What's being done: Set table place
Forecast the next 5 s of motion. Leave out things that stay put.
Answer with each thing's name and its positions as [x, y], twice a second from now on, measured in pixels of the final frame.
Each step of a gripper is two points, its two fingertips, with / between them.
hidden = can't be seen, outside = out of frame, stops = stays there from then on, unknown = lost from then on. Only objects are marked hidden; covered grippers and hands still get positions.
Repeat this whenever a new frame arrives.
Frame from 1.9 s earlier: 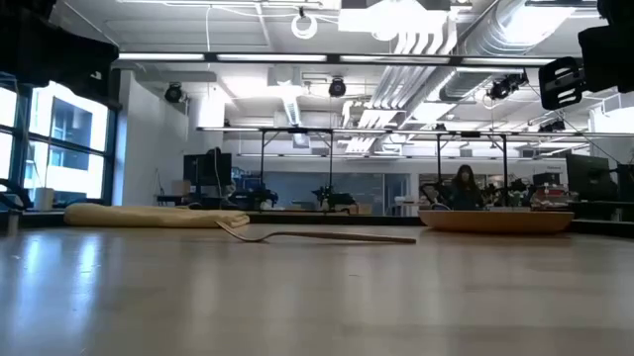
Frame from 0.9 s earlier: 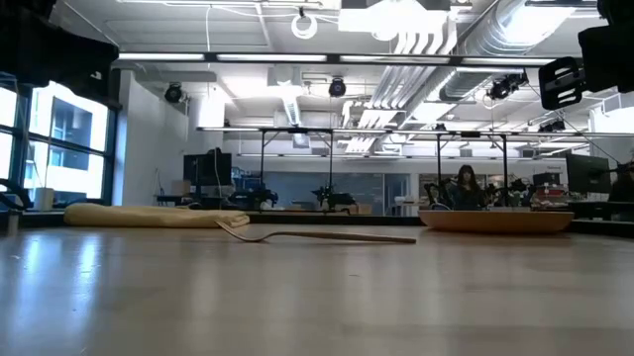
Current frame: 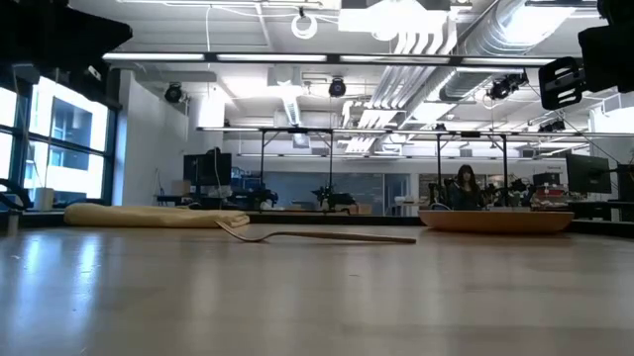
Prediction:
robot's left gripper: [123, 9]/[123, 9] [136, 4]/[136, 3] outside outside outside outside outside outside outside outside outside
robot's right gripper: [584, 37]/[584, 37] [584, 39]/[584, 39] [585, 40]/[584, 40] [584, 40]/[584, 40] [582, 41]/[582, 41] [564, 50]/[564, 50] stops

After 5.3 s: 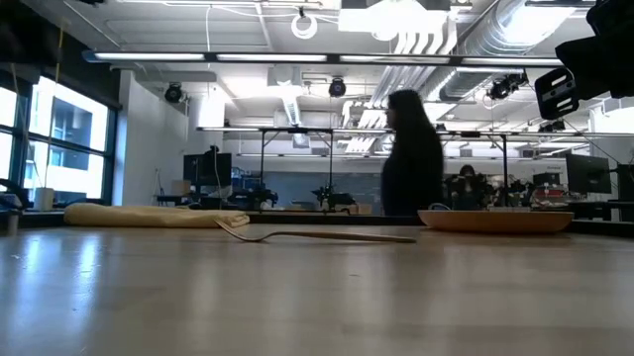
lavender bowl: hidden [111, 91] [160, 177] [162, 197] stops
robot's left gripper: outside [108, 104]/[108, 104] [128, 169]/[128, 169] [130, 183]/[133, 183] [122, 182]/[132, 180] [171, 103]/[174, 90] [285, 84]/[280, 67] [292, 66]/[289, 49] [270, 18]/outside outside outside
robot's right gripper: [560, 51]/[560, 51] [558, 51]/[558, 51] [555, 52]/[555, 52] [555, 52]/[555, 52] [549, 54]/[549, 54] [549, 54]/[549, 54] [539, 56]/[539, 56] [513, 33]/[513, 33] [439, 48]/[439, 48] [373, 50]/[373, 50] [360, 67]/[360, 67]

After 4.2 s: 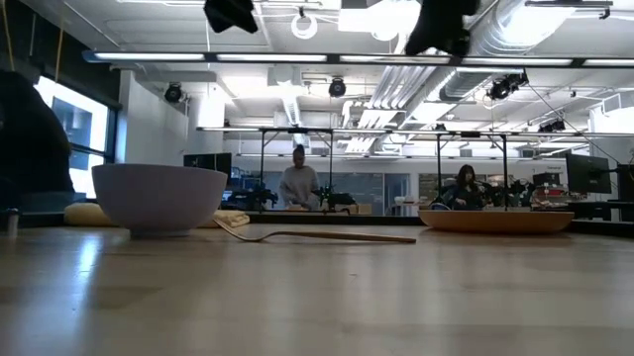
metal fork: [315, 235] [315, 235] [315, 235] [315, 235] [315, 235] [315, 235] [314, 235] [313, 234] [343, 203] [389, 165] [486, 142]
robot's left gripper: [249, 10]/outside outside outside outside stops
robot's right gripper: [405, 54]/[405, 54] [366, 53]/[366, 53] [351, 79]/[354, 85] [320, 148]/[329, 159] [303, 171]/[302, 176] [305, 219]/[303, 221] [307, 242]/[306, 242] [307, 243]/[307, 243] [312, 227]/[312, 227] [367, 165]/[367, 165] [466, 154]/[466, 154]

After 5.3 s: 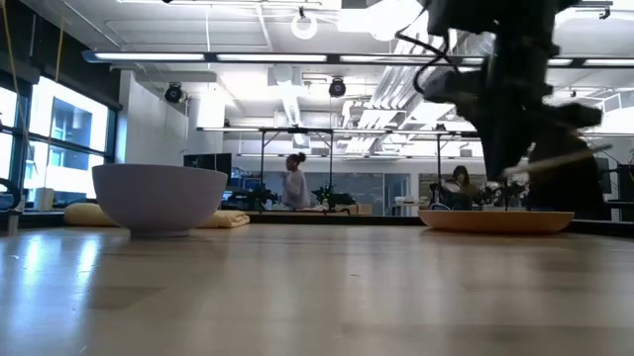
metal fork: [532, 168] [563, 231] [563, 231] [575, 240] stops
orange plate: [496, 221] [496, 221] [496, 221] [496, 221] [496, 221] [496, 221] [496, 221] [496, 221] [496, 221] [491, 221] [417, 185]
robot's right gripper: [496, 183]/[496, 183] [532, 235]/[532, 235] [529, 235]/[535, 236] [549, 227]/[564, 228] [490, 144]/[500, 146] [447, 183]/[454, 185] [436, 207]/[443, 209] [442, 204]/[449, 205] [442, 213]/[449, 213] [444, 227]/[445, 227] [404, 165]/[404, 165]

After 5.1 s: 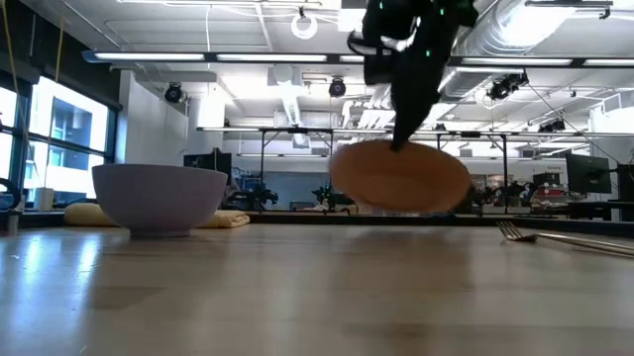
lavender bowl: [160, 199] [160, 199] [160, 199] [159, 199] [158, 199] [158, 200] [157, 200] [157, 200] [155, 199] [178, 194] [244, 183]
orange plate: [399, 176] [337, 165] [326, 204] [318, 213] [317, 218] [316, 223] stops
robot's left gripper: outside outside outside outside outside outside [136, 90]/[123, 74] [131, 147]/[119, 136] [129, 171]/[118, 164] [121, 162]/[121, 162] [207, 43]/[207, 43]
robot's right gripper: [394, 150]/[394, 150] [401, 130]/[401, 130] [408, 203]/[408, 203] [401, 205]/[401, 205] [403, 204]/[388, 204] [384, 134]/[369, 138] [344, 81]/[339, 86] [339, 81]/[335, 87] [337, 79]/[333, 86] [344, 50]/[340, 57] outside

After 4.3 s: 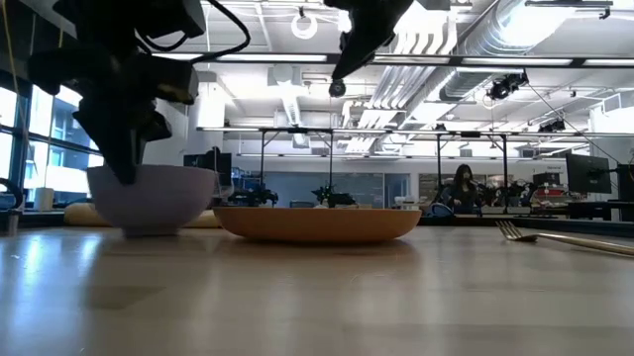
lavender bowl: [152, 199] [218, 187] [284, 176] [325, 173] [328, 182] [332, 191] stops
robot's left gripper: [125, 168]/[123, 167] [149, 93]/[149, 92] [281, 82]/[281, 82] [320, 147]/[320, 147] [319, 153]/[317, 153] [321, 154]/[316, 152] [317, 81]/[312, 72] [261, 20]/[256, 9] outside stops
robot's right gripper: [338, 72]/[334, 78] [365, 8]/[361, 17] outside outside outside outside outside [469, 19]/[472, 30] [505, 133]/[521, 138] [530, 212]/[550, 218] [537, 230]/[557, 234]

